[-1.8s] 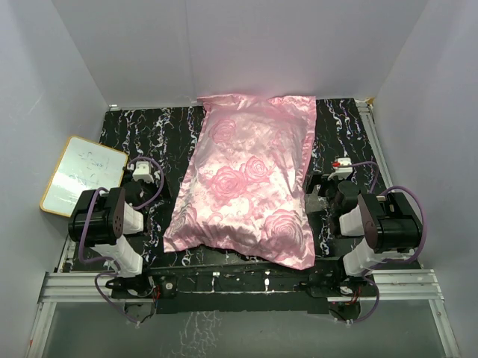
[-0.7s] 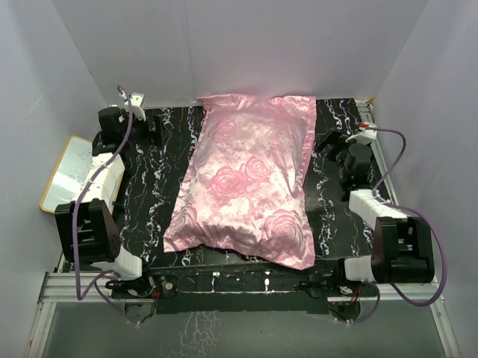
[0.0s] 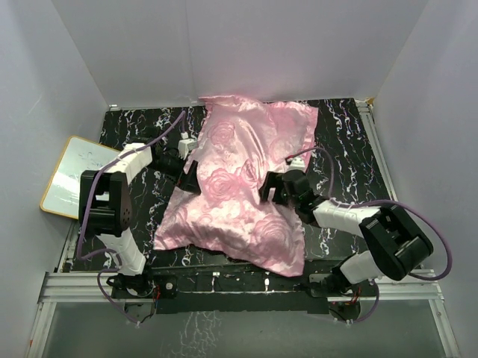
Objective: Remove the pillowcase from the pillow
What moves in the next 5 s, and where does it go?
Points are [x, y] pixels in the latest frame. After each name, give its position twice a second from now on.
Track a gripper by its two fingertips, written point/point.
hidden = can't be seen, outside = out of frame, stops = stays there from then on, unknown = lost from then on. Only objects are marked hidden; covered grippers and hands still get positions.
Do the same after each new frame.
pink satin pillowcase: [242, 184] [230, 170] [228, 162] [232, 162] [234, 155] [234, 148] [238, 142] [239, 143] [230, 148] [232, 156] [231, 171]
robot's left gripper: [189, 185]/[201, 192] [190, 167]/[192, 168] [184, 120]/[199, 128] [185, 176]/[197, 191] [187, 196]/[192, 206] [177, 174]/[178, 176] [182, 155]/[183, 157] [182, 139]/[184, 141] [160, 96]/[162, 98] [165, 117]/[166, 117] [172, 110]/[187, 121]
robot's right gripper: [260, 191]/[280, 192] [221, 200]/[244, 195] [266, 151]/[289, 156] [299, 154]/[319, 165] [316, 150]/[335, 163] [299, 155]/[314, 165] [313, 158]/[314, 159] [322, 138]/[323, 139] [340, 118]/[342, 119] [302, 95]/[304, 95] [287, 97]/[297, 103]

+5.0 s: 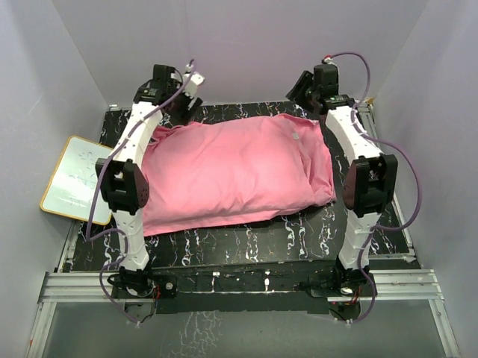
pink satin pillowcase: [231, 172] [231, 172] [229, 174] [217, 177] stops
robot's left gripper: [177, 108]/[192, 120] [201, 165]/[205, 169] [197, 164]/[198, 165] [227, 131]/[234, 138] [241, 143]/[251, 149] [249, 141]/[262, 145] [251, 154]/[253, 155] [244, 151]/[245, 152] [233, 159]/[234, 159] [228, 156]/[229, 156] [225, 150]/[226, 151]
robot's right gripper: [289, 96]/[299, 103] [295, 156]/[304, 162] [278, 157]/[291, 163] [266, 160]/[270, 162] [270, 160]/[272, 161] [253, 174]/[255, 174] [281, 154]/[292, 160] [270, 166]/[279, 170] [273, 168]/[286, 172] [271, 173]/[274, 174] [272, 168]/[286, 173]

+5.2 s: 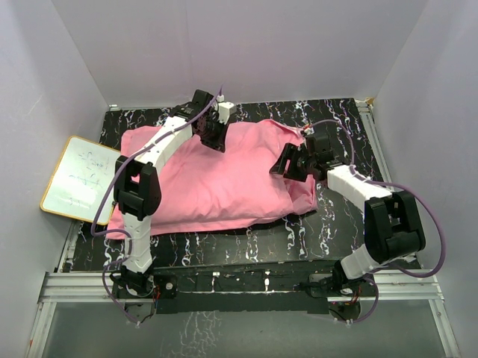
pink satin pillowcase: [214, 177] [213, 177] [209, 178] [205, 179] [204, 180] [203, 180] [203, 180] [201, 179] [199, 177] [199, 170] [201, 164]
white and yellow pillow: hidden hidden hidden [209, 178] [208, 178] [208, 178] [207, 178] [206, 178] [204, 175] [204, 166] [205, 159]
robot's left gripper: [223, 151]/[224, 151] [223, 152]/[224, 152] [225, 149]/[226, 149] [243, 139]/[246, 140] [244, 163]/[248, 165] [236, 161]/[237, 161] [241, 147]/[242, 147] [231, 164]/[239, 169] [230, 160]/[231, 160] [219, 103]/[230, 108] [230, 92]/[241, 101]
robot's right gripper: [271, 170]/[284, 175] [273, 175]/[276, 176] [261, 175]/[263, 175] [250, 170]/[251, 171] [234, 189]/[235, 190] [259, 162]/[273, 168] [255, 174]/[272, 182] [245, 173]/[260, 179] [246, 174]/[248, 174] [236, 150]/[238, 149] [240, 144]/[242, 142]

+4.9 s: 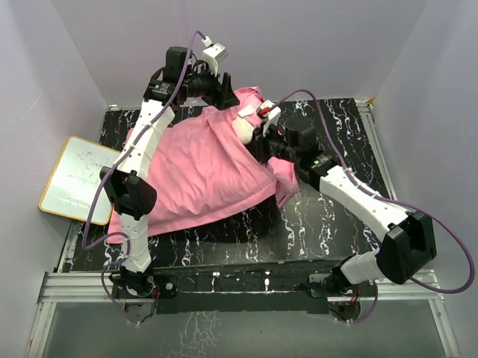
pink satin pillowcase: [202, 166] [200, 149] [205, 131] [195, 139] [202, 151] [210, 169] [207, 175] [197, 179] [200, 186] [219, 142] [233, 123]
white and yellow pillow: [205, 162] [205, 143] [207, 123] [197, 129] [204, 140] [212, 154] [208, 158] [198, 161] [198, 165] [216, 120] [225, 106]
robot's left gripper: [228, 93]/[240, 102] [224, 75]/[234, 91] [194, 42]/[208, 56] [180, 7]/[197, 20] [193, 24]/[196, 27] [184, 43]/[195, 49] [170, 70]/[189, 80] [160, 22]/[183, 44] [175, 69]/[188, 79] [143, 30]/[170, 42] [183, 43]/[202, 75]
robot's right gripper: [240, 147]/[242, 146] [234, 116]/[236, 114] [223, 89]/[225, 86] [213, 107]/[215, 104] [217, 122]/[219, 119] [235, 123]/[237, 120] [237, 112]/[239, 110] [216, 120]/[218, 117] [222, 120]/[224, 117] [249, 71]/[252, 69] [233, 82]/[235, 79]

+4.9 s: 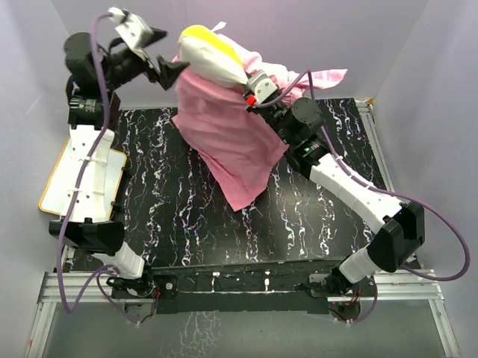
pink satin pillowcase: [234, 122] [229, 131] [216, 137] [211, 139] [211, 140] [211, 135] [208, 131] stops
white and yellow pillow: [226, 104] [220, 115] [208, 121] [203, 124] [204, 126] [207, 123] stops
robot's left gripper: [168, 33]/[191, 61] [197, 66]/[208, 101] [193, 75]/[206, 110] [198, 53]/[212, 89] [202, 88]/[204, 112] [200, 94]/[201, 97] [197, 89]/[198, 92] stops
robot's right gripper: [239, 76]/[242, 74] [223, 97]/[225, 94] [219, 101]/[221, 98] [215, 101]/[217, 98] [217, 106]/[219, 103] [229, 103]/[246, 87] [261, 89]/[281, 82] [268, 87]/[275, 86] [282, 72]/[291, 74] [268, 55]/[277, 59] [271, 66]/[272, 67]

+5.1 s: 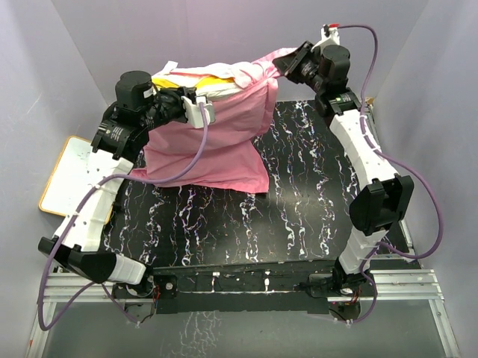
pink satin pillowcase: [208, 131] [209, 132] [210, 136] [210, 138] stops
robot's right gripper: [275, 60]/[277, 61] [292, 61]/[294, 62] [293, 97]/[298, 99] [271, 64]/[298, 59] [246, 77]/[268, 67] [267, 66]/[288, 59] [268, 67]/[289, 58] [282, 104]/[299, 100] [276, 77]/[294, 69] [268, 82]/[283, 77] [280, 90]/[285, 90]

